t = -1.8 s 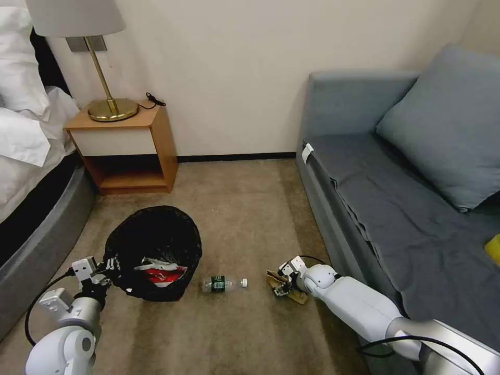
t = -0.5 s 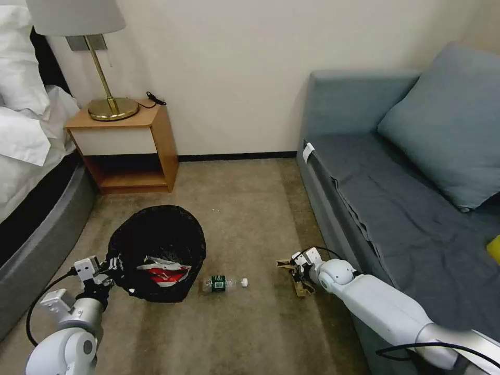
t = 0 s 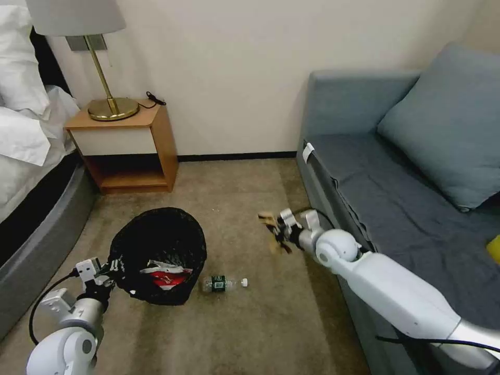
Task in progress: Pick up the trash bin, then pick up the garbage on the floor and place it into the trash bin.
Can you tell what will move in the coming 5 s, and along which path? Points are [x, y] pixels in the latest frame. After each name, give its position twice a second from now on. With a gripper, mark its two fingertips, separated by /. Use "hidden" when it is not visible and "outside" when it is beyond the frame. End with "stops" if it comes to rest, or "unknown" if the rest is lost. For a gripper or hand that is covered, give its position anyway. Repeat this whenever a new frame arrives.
trash bin with black liner: [158, 256] [166, 261] [175, 265] [179, 270] [173, 269] [163, 267] [153, 264] [130, 270] [114, 270] stops
crumpled brown paper: [273, 232] [225, 195] [188, 230] [178, 251] [179, 260] [177, 268] [175, 277] [152, 281] [138, 282] stops
robot's left gripper: [122, 252]/[123, 251] [129, 254]/[130, 254] [143, 259]/[145, 259] [145, 263]/[146, 263] [140, 266]/[141, 265] [135, 264]/[136, 264] [116, 263]/[117, 262] [91, 268]/[92, 267] [72, 270]/[74, 269] stops
robot's right gripper: [269, 225]/[269, 226] [232, 191]/[232, 191] [157, 212]/[157, 212] [180, 251]/[178, 254] [189, 243]/[172, 264] [187, 241]/[164, 274] [201, 216]/[176, 243] [233, 242]/[215, 266] [222, 262]/[217, 289] [233, 264]/[230, 288] [229, 272]/[226, 295]

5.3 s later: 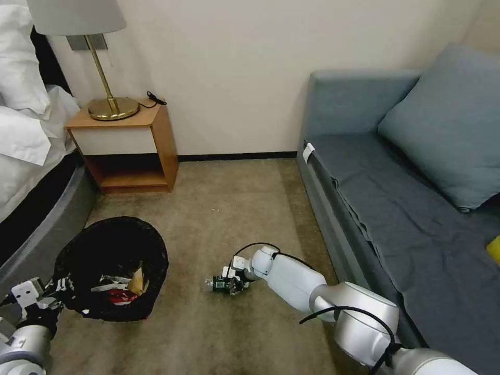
trash bin with black liner: [111, 269] [113, 268] [121, 269] [141, 272] [159, 273] [167, 274] [173, 275] [174, 275] [175, 280] [176, 286] [174, 290]
crumpled brown paper: [136, 280] [139, 280] [146, 280] [164, 282] [179, 284] [188, 286] hidden hidden hidden [195, 295] [192, 296]
clear plastic bottle with green label: [226, 284] [230, 274] [230, 241] [196, 215] [165, 203] [149, 253] [167, 266] [179, 280] [179, 286] [178, 292] [176, 298]
robot's left gripper: [69, 269]/[70, 268] [72, 270]/[73, 269] [80, 272]/[82, 271] [104, 271]/[106, 270] [126, 271]/[127, 270] [132, 271]/[133, 271] [139, 271]/[140, 270] [140, 269]/[141, 268] [143, 271]/[144, 270] [142, 280]/[143, 279] [136, 287]/[146, 282]
robot's right gripper: [231, 277]/[229, 292] [230, 276]/[229, 281] [247, 228]/[245, 233] [221, 169]/[217, 173] [169, 211]/[164, 217] [160, 260]/[155, 267] [181, 267]/[172, 281] [204, 254]/[183, 282] [263, 216]/[234, 237] [280, 205]/[246, 223] [305, 214]/[268, 231]

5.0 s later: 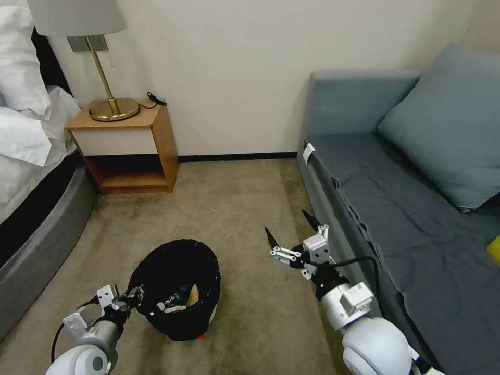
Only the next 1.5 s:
robot's left gripper: [136, 287]/[146, 282] [123, 268]/[151, 264] [134, 242]/[172, 240] [155, 250]/[194, 248]
robot's right gripper: [305, 214]/[268, 231] [326, 226]/[286, 237] [341, 231]/[299, 236] [344, 230]/[302, 234]

